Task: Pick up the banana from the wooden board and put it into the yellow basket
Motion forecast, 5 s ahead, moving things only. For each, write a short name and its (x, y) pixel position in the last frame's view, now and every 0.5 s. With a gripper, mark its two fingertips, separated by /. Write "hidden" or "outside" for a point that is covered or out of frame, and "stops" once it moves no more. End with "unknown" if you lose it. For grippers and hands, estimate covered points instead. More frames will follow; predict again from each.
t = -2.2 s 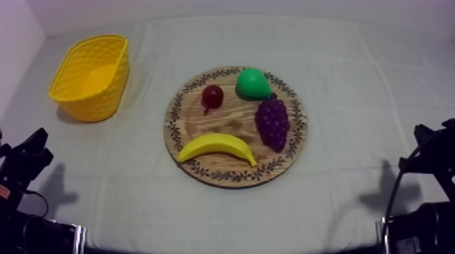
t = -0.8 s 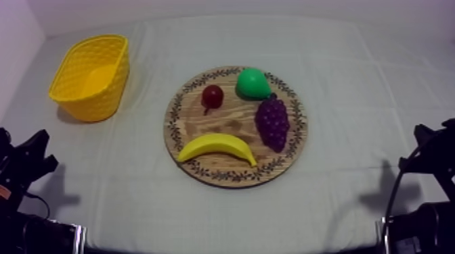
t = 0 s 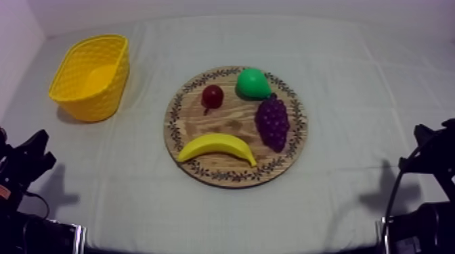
robot's left gripper: (46, 134)/(46, 134) (45, 133)/(45, 133) (29, 93)/(29, 93) (40, 13)/(41, 14) (128, 32)/(129, 32) (171, 126)/(171, 128) (168, 143)/(170, 152) (162, 127)/(177, 172) (179, 129)/(195, 170) (195, 121)/(208, 157) (206, 123)/(216, 155)

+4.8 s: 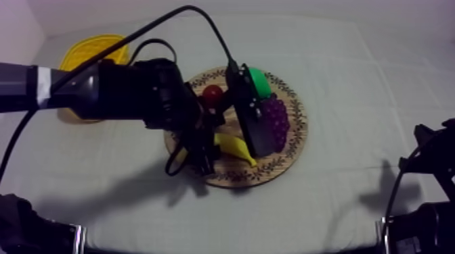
yellow banana: (218, 146) (218, 147) (223, 155) (206, 87) (148, 36) (100, 34) (92, 51) (93, 65) (94, 74) (96, 78) (97, 80)
robot's left gripper: (203, 122)/(213, 155) (209, 131)/(216, 159) (213, 146)/(218, 163) (206, 97)/(213, 113) (132, 25)/(144, 36) (84, 39)/(96, 44) (85, 70)/(97, 73) (88, 75)/(100, 77) (85, 75)/(99, 77) (88, 73)/(90, 73) (72, 86)/(72, 86)

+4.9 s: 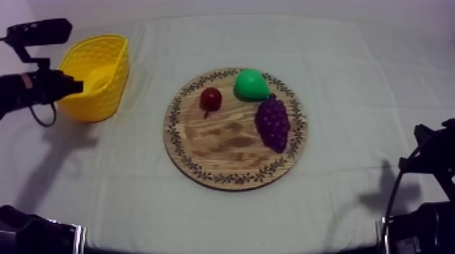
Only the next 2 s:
robot's left gripper: (74, 82)/(74, 82) (62, 121)/(62, 121) (47, 141)/(47, 141) (50, 136)/(50, 136) (51, 135)/(52, 135)

